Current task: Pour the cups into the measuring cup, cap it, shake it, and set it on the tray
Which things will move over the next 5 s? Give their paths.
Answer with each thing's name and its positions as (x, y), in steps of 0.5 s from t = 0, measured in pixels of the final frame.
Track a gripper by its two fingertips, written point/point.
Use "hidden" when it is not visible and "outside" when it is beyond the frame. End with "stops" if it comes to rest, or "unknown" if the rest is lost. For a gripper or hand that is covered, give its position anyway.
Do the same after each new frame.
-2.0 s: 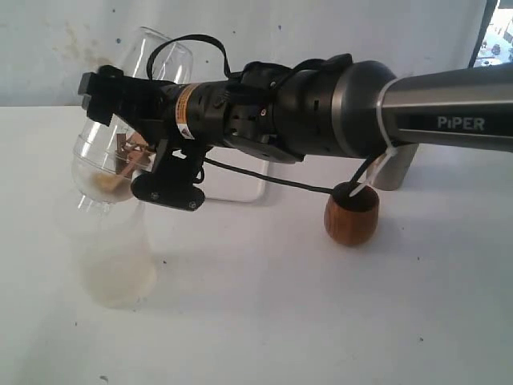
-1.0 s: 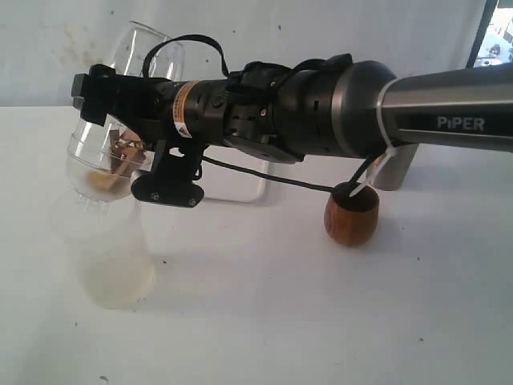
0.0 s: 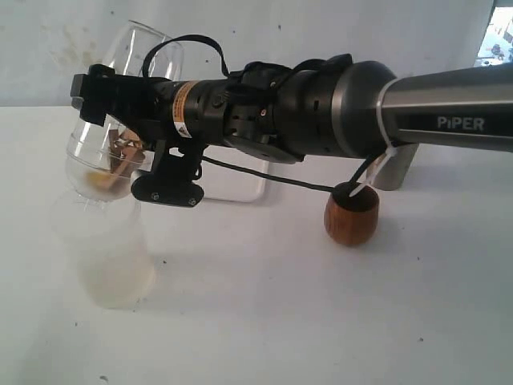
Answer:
clear lidded measuring cup: (123, 115) (123, 115) (123, 115) (122, 114) (126, 108) (149, 83) (172, 58) (203, 47) (247, 55) (291, 63) (243, 91)
robot's right gripper: (147, 115)/(80, 96) (147, 115)/(80, 96) (147, 115)/(80, 96) (147, 115)/(80, 96) (147, 115)/(82, 90) (151, 123)/(96, 77) (148, 89)/(142, 10) (191, 63)/(236, 6) (258, 57)/(311, 41) (258, 72)/(303, 62) (215, 106)/(250, 84)

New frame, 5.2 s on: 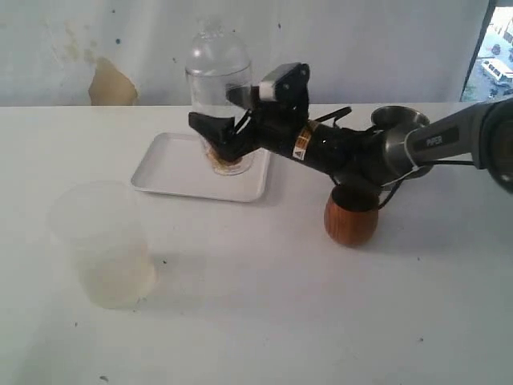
clear lidded measuring cup: (222, 99) (203, 97) (194, 120) (196, 132) stops
robot's right gripper: (189, 121)/(222, 96) (173, 111)/(215, 89) (167, 130)/(209, 110) (164, 132)/(212, 109) (163, 118)/(212, 94) (152, 103)/(201, 72) (145, 49)/(200, 17) outside outside outside outside

